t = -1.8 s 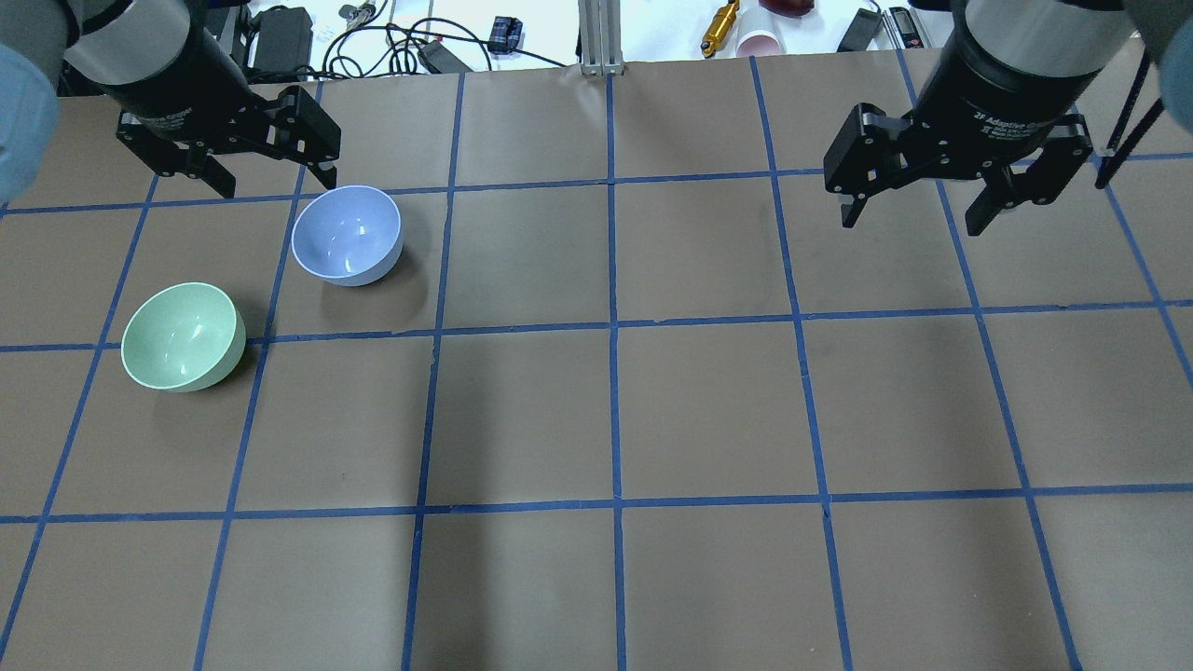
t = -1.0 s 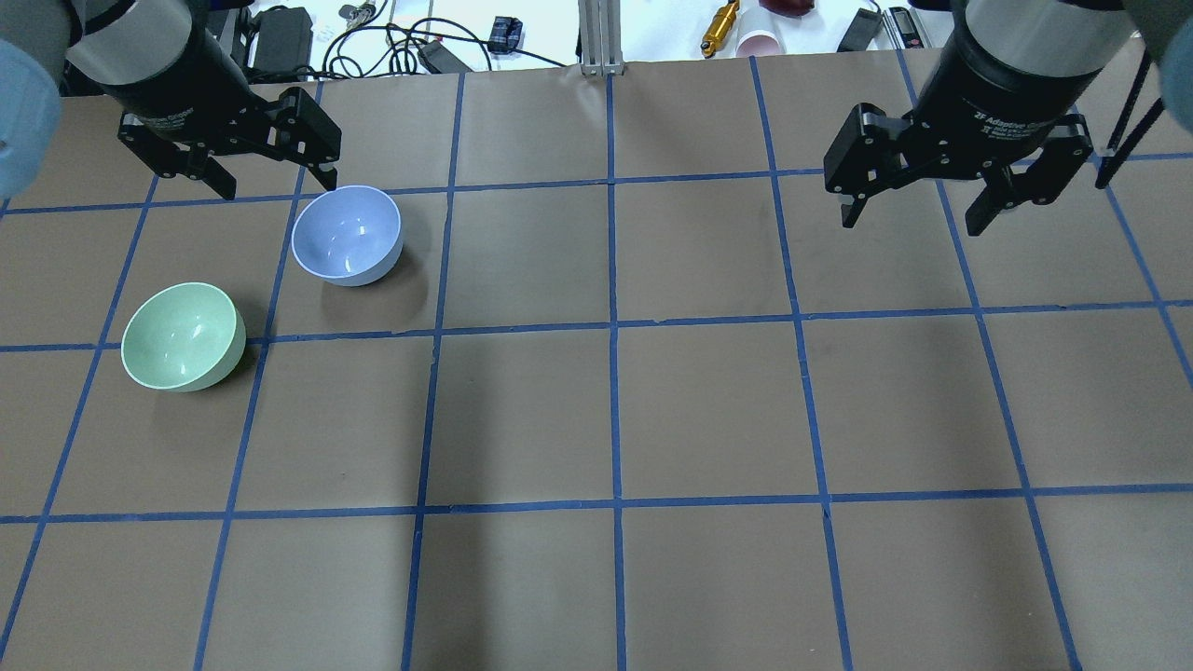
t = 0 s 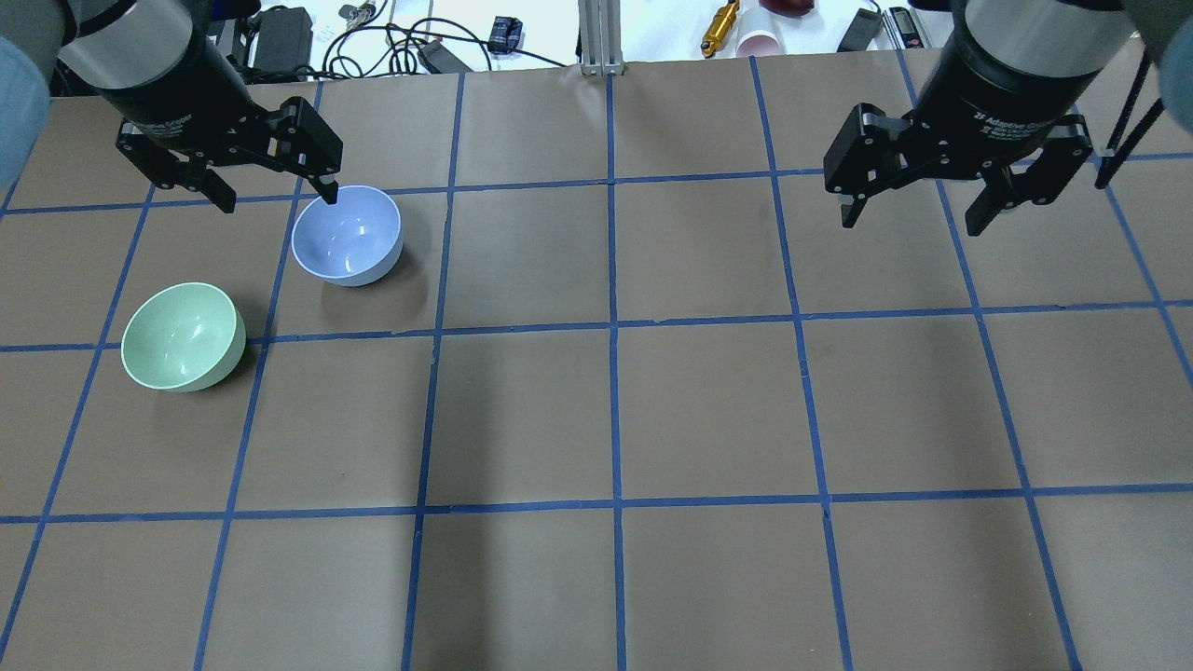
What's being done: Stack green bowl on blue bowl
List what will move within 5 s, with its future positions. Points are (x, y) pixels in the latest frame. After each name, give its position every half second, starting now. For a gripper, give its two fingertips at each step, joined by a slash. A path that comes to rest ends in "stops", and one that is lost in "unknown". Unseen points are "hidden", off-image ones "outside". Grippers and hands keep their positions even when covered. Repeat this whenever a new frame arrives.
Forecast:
green bowl: (183, 337) (183, 337) (183, 337) (183, 337) (183, 337) (183, 337) (183, 337) (183, 337) (183, 337) (184, 341) (212, 307)
robot's left gripper: (237, 204)/(330, 196) (235, 207)/(329, 200) (193, 216)/(284, 211) (110, 265)/(192, 255) (74, 292)/(145, 286) (75, 322)/(139, 315) (83, 344)/(142, 340) (108, 354)/(164, 347) (127, 359)/(166, 353) (153, 357)/(159, 356) (166, 334)/(169, 333)

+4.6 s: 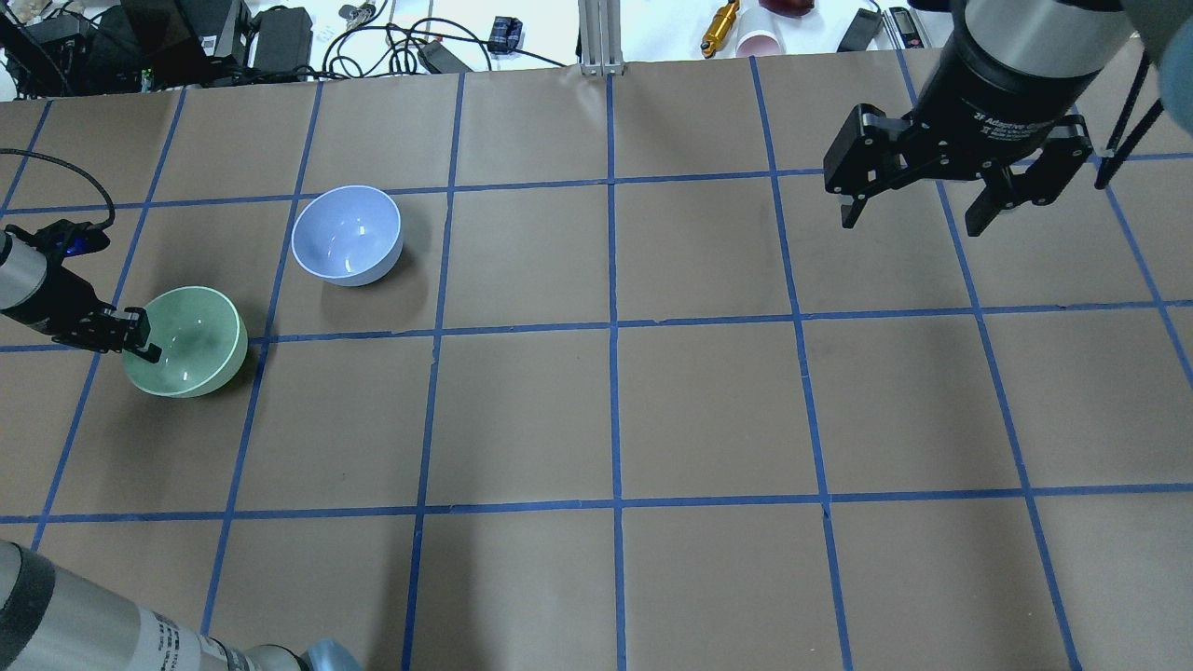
green bowl: (185, 341) (217, 301) (249, 260) (280, 226) (297, 210) (311, 198) (316, 199) (321, 201) (327, 203) (329, 204) (339, 224)
robot's left gripper: (154, 356)/(158, 356) (171, 325)/(174, 325) (222, 275)/(225, 274) (243, 244)/(246, 243) (267, 219)/(270, 218) (278, 220)/(281, 219) (283, 222)/(286, 221) (286, 224)/(289, 223) (294, 225)/(297, 224) (295, 225)/(298, 224) (277, 228)/(307, 218)

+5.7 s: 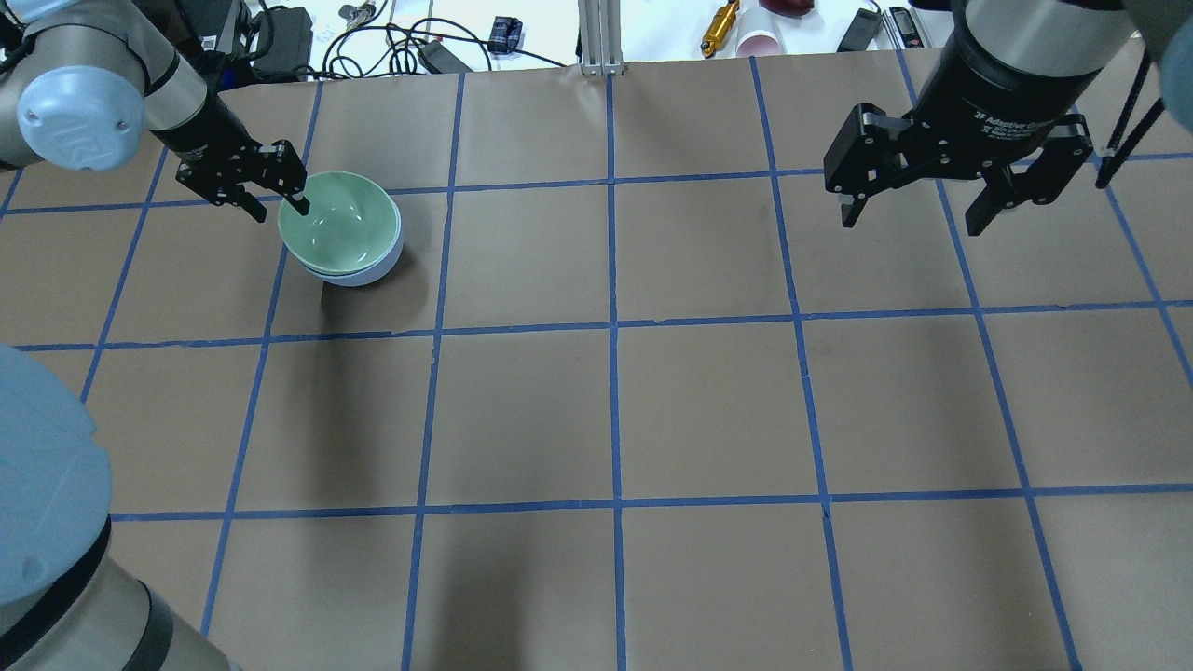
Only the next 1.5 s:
robot's left gripper: (264, 215)/(304, 209) (263, 192)/(314, 190) (315, 182)/(381, 180) (321, 173)/(407, 174)

